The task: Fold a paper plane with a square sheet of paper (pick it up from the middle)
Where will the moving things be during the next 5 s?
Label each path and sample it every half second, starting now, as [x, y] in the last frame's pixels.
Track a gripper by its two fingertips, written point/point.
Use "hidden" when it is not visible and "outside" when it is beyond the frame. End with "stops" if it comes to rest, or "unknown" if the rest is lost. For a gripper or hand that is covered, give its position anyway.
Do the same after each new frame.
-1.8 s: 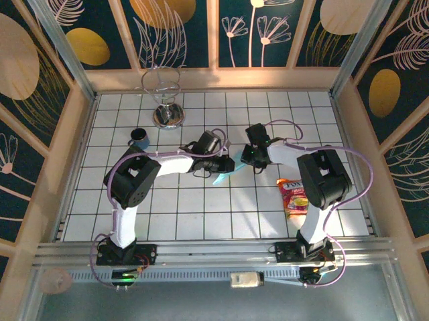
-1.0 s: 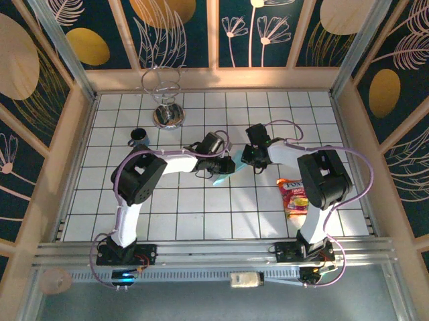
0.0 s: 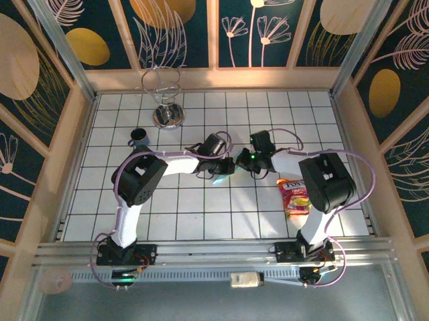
robot's left gripper: [232, 170]/[232, 170] [232, 170]/[232, 170] [232, 170]/[232, 170] [232, 170]/[232, 170] [231, 168]/[233, 168] [231, 165]/[232, 165] [228, 170]/[228, 170] [224, 178]/[224, 178] [222, 182]/[222, 182] [216, 187]/[216, 187] [195, 157]/[205, 157]
robot's right gripper: [237, 163]/[237, 163] [246, 162]/[246, 163] [263, 153]/[263, 154] [239, 163]/[239, 163] [237, 158]/[237, 158] [236, 158]/[237, 158] [236, 158]/[236, 158] [236, 158]/[236, 158] [236, 158]/[236, 158] [236, 157]/[236, 157] [229, 143]/[241, 146]

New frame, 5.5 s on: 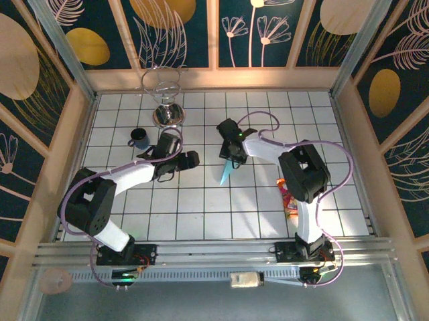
blue paper plane: [232, 160] [232, 160] [225, 156] [203, 142] [203, 154] [206, 162] stops
robot's left gripper: [179, 163]/[195, 159] [178, 164]/[195, 159] [173, 163]/[190, 158] [160, 165]/[174, 156] [164, 160]/[175, 153] [184, 163]/[190, 159] [194, 165]/[198, 162] [198, 163]/[199, 162] [197, 161]/[197, 161] [195, 160]/[195, 160] [193, 164]/[193, 164]
robot's right gripper: [226, 154]/[236, 157] [234, 157]/[240, 160] [236, 153]/[237, 153] [205, 139]/[205, 139] [207, 152]/[207, 152] [212, 158]/[212, 158] [213, 158]/[213, 158] [213, 158]/[213, 158] [217, 158]/[217, 158] [224, 157]/[224, 157] [227, 160]/[227, 160]

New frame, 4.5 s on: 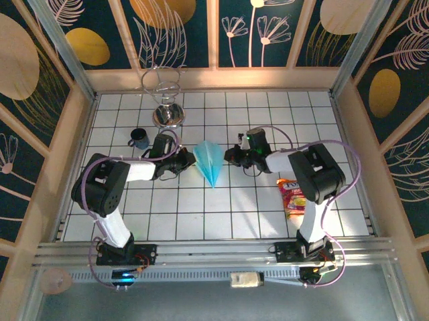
blue paper plane: [208, 161] [209, 162] [206, 163] [206, 163] [206, 163] [212, 159] [224, 149] [233, 140] [236, 135] [231, 135] [231, 130]
robot's left gripper: [195, 160]/[195, 160] [193, 164]/[193, 164] [195, 161]/[195, 161] [195, 161]/[195, 161] [195, 161]/[195, 161] [196, 161]/[196, 161] [186, 157]/[191, 153] [162, 155]/[178, 147] [155, 154]/[174, 146] stops
robot's right gripper: [223, 157]/[223, 157] [227, 160]/[227, 160] [213, 154]/[220, 155] [203, 167]/[214, 167] [201, 170]/[211, 170] [205, 169]/[211, 169] [215, 165]/[216, 165] [235, 140]/[236, 140] [235, 141]/[240, 141] [231, 142]/[239, 142] [230, 136]/[239, 136]

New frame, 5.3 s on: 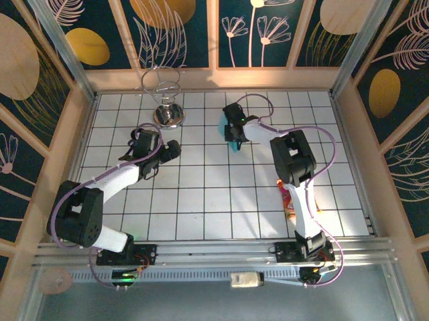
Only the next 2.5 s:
robot's left gripper: [155, 156]/[175, 147] [151, 146]/[171, 136] [121, 139]/[144, 128] [108, 150]/[132, 141] [110, 147]/[134, 140] [112, 149]/[135, 144]
robot's right gripper: [230, 136]/[238, 136] [229, 122]/[242, 123] [272, 115]/[296, 121] [307, 136]/[328, 148] [296, 142]/[318, 149] [293, 142]/[315, 147]

